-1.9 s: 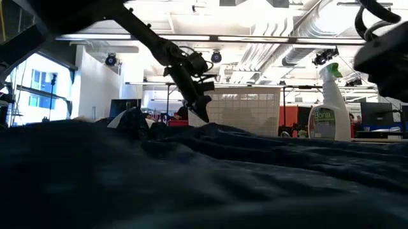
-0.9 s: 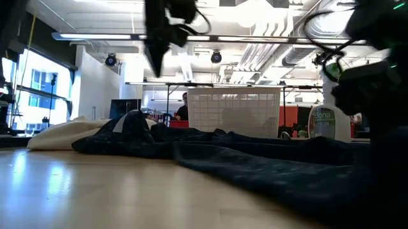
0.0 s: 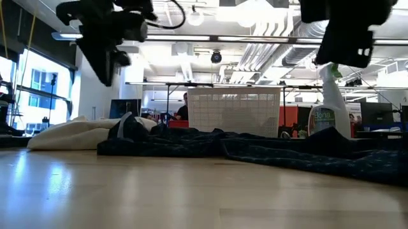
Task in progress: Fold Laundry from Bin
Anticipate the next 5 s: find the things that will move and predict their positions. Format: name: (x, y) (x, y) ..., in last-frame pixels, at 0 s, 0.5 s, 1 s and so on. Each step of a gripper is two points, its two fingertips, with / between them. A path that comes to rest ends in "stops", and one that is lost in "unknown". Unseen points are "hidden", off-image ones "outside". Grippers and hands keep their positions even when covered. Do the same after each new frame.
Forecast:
navy patterned shirt: (255, 149) (255, 149) (261, 150) (272, 139) (283, 128) (290, 148) (282, 157) (280, 159) (288, 147) (290, 156) (290, 158)
robot's left gripper: (106, 85)/(103, 82) (131, 132)/(120, 133) (125, 163)/(122, 163) (72, 98)/(72, 98) (157, 27)/(157, 27) (198, 112)/(198, 113) (188, 100)/(186, 102) (176, 128)/(175, 127) (200, 109)/(200, 111) (174, 114)/(173, 114) (180, 138)/(180, 138)
robot's right gripper: (321, 62)/(321, 64) outside outside outside outside outside outside outside outside outside outside

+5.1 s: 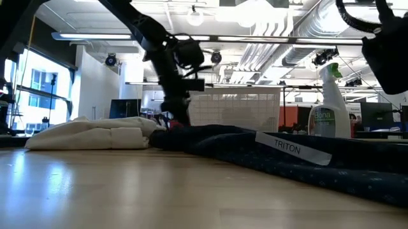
navy patterned shirt: (290, 158) (292, 160) (292, 160) (298, 160) (296, 169) (296, 174) (296, 174) (296, 174) (300, 174) (293, 144) (268, 67)
robot's left gripper: (188, 129)/(188, 129) (192, 99)/(192, 99) (175, 138)/(175, 137) (179, 135)/(179, 135) (208, 100)/(208, 100) (188, 95)/(190, 95) (191, 11)/(189, 6) outside (291, 166)/(272, 193) (270, 177)/(270, 178) outside
robot's right gripper: outside outside (353, 80)/(356, 88) (328, 83)/(332, 90) (329, 155)/(334, 157) (292, 102)/(296, 107) outside/(380, 47) outside outside/(407, 148) outside outside

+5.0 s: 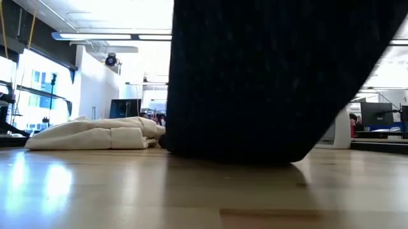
navy patterned shirt: (268, 67) (260, 88) (237, 115) (229, 134) (228, 143) stops
robot's left gripper: outside outside (193, 74)/(193, 74) (199, 97)/(199, 97) (185, 107)/(190, 104) (183, 82)/(186, 73) (172, 82)/(176, 74) (195, 71)/(199, 62) (182, 70)/(185, 60) (196, 84)/(191, 75) (199, 129)/(196, 129)
robot's right gripper: outside outside (252, 68)/(252, 68) (252, 104)/(252, 104) (259, 100)/(267, 101) (223, 105)/(228, 113) (216, 95)/(218, 96) (261, 132)/(263, 133) (246, 86)/(246, 86) (300, 79)/(279, 92) (285, 132)/(264, 128)

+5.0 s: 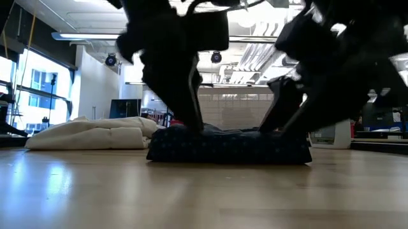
navy patterned shirt: (228, 144) (226, 144) (238, 83) (240, 118) (243, 128) (244, 136) (238, 139) (237, 140) (235, 140) (228, 141) (194, 86)
robot's left gripper: (199, 129)/(196, 129) (186, 163)/(184, 166) outside (200, 60)/(200, 60) (190, 103)/(195, 100) (213, 94)/(218, 89) (194, 103)/(197, 101) (165, 47)/(167, 43) (144, 28)/(145, 25) (138, 19)/(138, 17) (127, 3)/(127, 0)
robot's right gripper: (285, 132)/(264, 128) (284, 162)/(280, 160) (299, 22)/(298, 23) (276, 72)/(276, 72) (273, 105)/(275, 108) (262, 88)/(263, 95) (262, 96)/(262, 98) (241, 81)/(241, 90) (230, 136)/(225, 146) (224, 142)/(224, 143) (199, 24)/(199, 25)

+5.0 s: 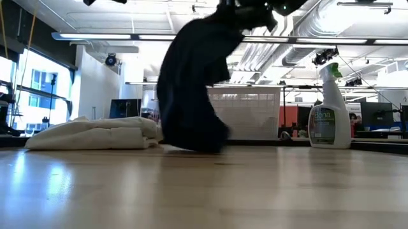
navy patterned shirt: (194, 86) (205, 88) (216, 90) (231, 97) (241, 116) stops
robot's left gripper: (127, 3)/(127, 0) outside outside (146, 2)/(148, 0) (147, 3)/(149, 1) (148, 3)/(150, 1) (147, 8)/(149, 6) outside outside (107, 23)/(107, 23) (115, 59)/(115, 59)
robot's right gripper: (199, 24)/(199, 25) outside (237, 28)/(237, 28) (232, 56)/(232, 56) (247, 90)/(249, 93) (250, 69)/(253, 71) (242, 110)/(243, 110) (239, 43)/(239, 43) outside outside outside

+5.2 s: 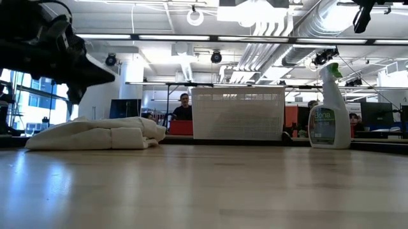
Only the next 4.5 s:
robot's left gripper: (114, 77)/(114, 77) (103, 69)/(103, 69) (101, 50)/(101, 50) (102, 55)/(102, 55) stops
robot's right gripper: outside outside (327, 4)/(327, 4) (327, 5)/(327, 5) (331, 0)/(331, 0) (320, 55)/(320, 55) (328, 55)/(328, 55) stops

